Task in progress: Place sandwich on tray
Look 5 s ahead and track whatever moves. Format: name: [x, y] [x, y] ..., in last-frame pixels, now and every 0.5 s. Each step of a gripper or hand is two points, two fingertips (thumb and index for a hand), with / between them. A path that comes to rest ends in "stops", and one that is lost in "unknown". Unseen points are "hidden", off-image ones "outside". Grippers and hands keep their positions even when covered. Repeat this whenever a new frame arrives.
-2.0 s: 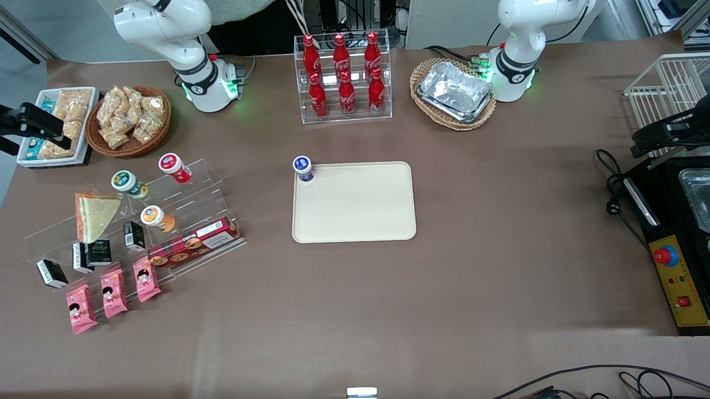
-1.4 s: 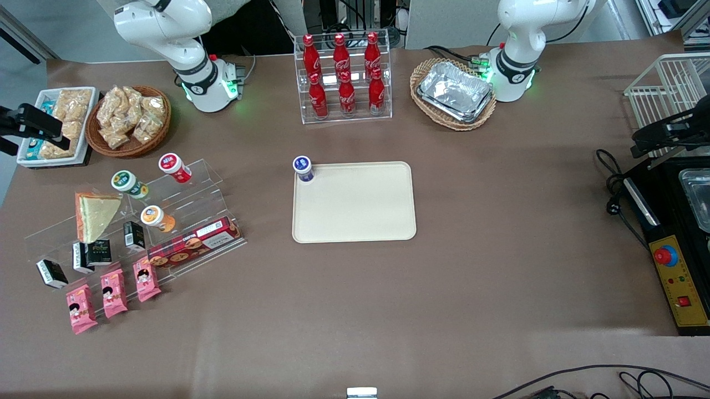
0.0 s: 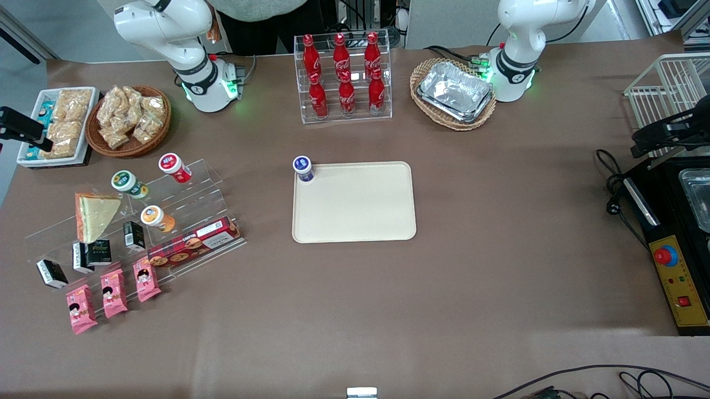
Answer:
wrapped triangular sandwich: [95, 215] [95, 215] [95, 215] [95, 215] [95, 215] [95, 215] [95, 215] [95, 215] [90, 216] [80, 217] [76, 211]
human hand: [217, 32]/[214, 41] outside outside outside outside [129, 41]/[124, 48] [138, 48]/[133, 55] [142, 51]/[137, 58] outside outside [234, 22]/[230, 30]
gripper: [4, 150]/[50, 148] outside/[32, 151] outside/[34, 170] [8, 167]/[39, 185] [52, 187]/[79, 204] [63, 191]/[89, 207] [72, 195]/[98, 210] [80, 199]/[105, 213] [87, 204]/[98, 209] [73, 205]/[83, 210] [66, 196]/[77, 200]

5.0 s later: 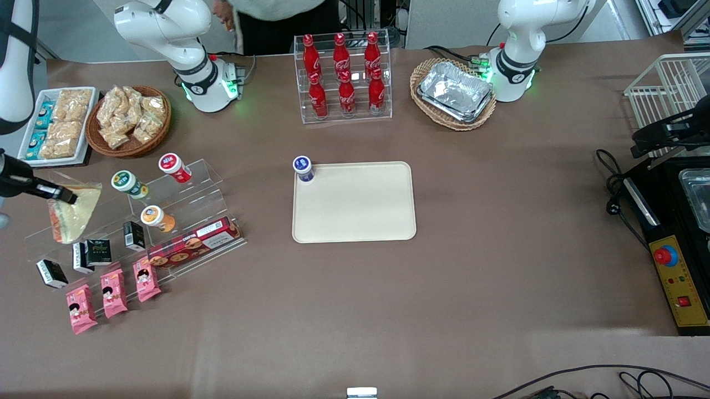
wrapped triangular sandwich: [73, 211] [110, 217] [175, 207] [230, 210] [285, 212] [322, 212] [338, 212] [348, 214] [352, 217] stops
pale triangular sandwich: hidden hidden hidden hidden hidden [304, 14] [326, 12] [375, 7] hidden [345, 21] [372, 29]
human hand: [232, 22]/[229, 30] [257, 24]/[254, 33] [244, 31]/[240, 40] [276, 30]/[271, 38] [308, 28]/[301, 35] [324, 30]/[317, 36] [341, 21]/[336, 31] [389, 3]/[384, 16] outside [349, 17]/[358, 28] [380, 24]/[383, 37]
gripper: [64, 197]/[75, 200] [98, 200]/[112, 199] [156, 193]/[168, 186] [208, 191]/[217, 181] [265, 204]/[270, 193] [301, 215]/[305, 205] [322, 214]/[324, 204] [340, 214]/[341, 205] [345, 220]/[346, 211] [345, 226]/[348, 208] [344, 233]/[349, 206]

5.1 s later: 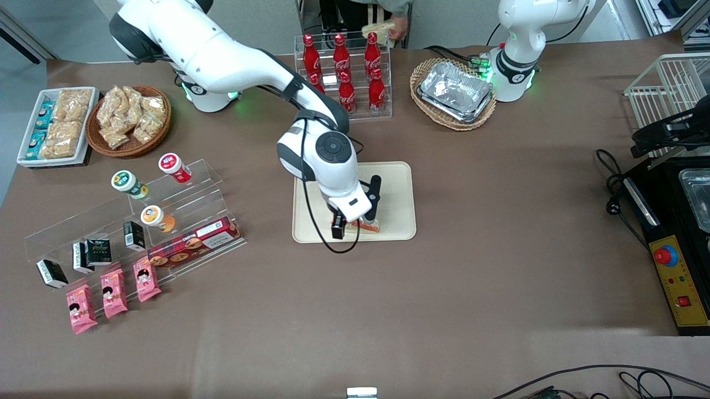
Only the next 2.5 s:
pale triangular sandwich: [378, 31] [375, 33] [375, 24] [381, 26] [402, 8] [349, 19]
human hand: [387, 25]/[389, 39] [387, 30]/[392, 42] [381, 19]/[388, 29] [384, 19]/[392, 27] [396, 6]/[392, 14] [360, 7]/[348, 16]
gripper: [341, 235]/[347, 207] [287, 232]/[303, 201] [205, 216]/[235, 186] [95, 206]/[138, 183] [28, 182]/[75, 167] [15, 175]/[61, 165]

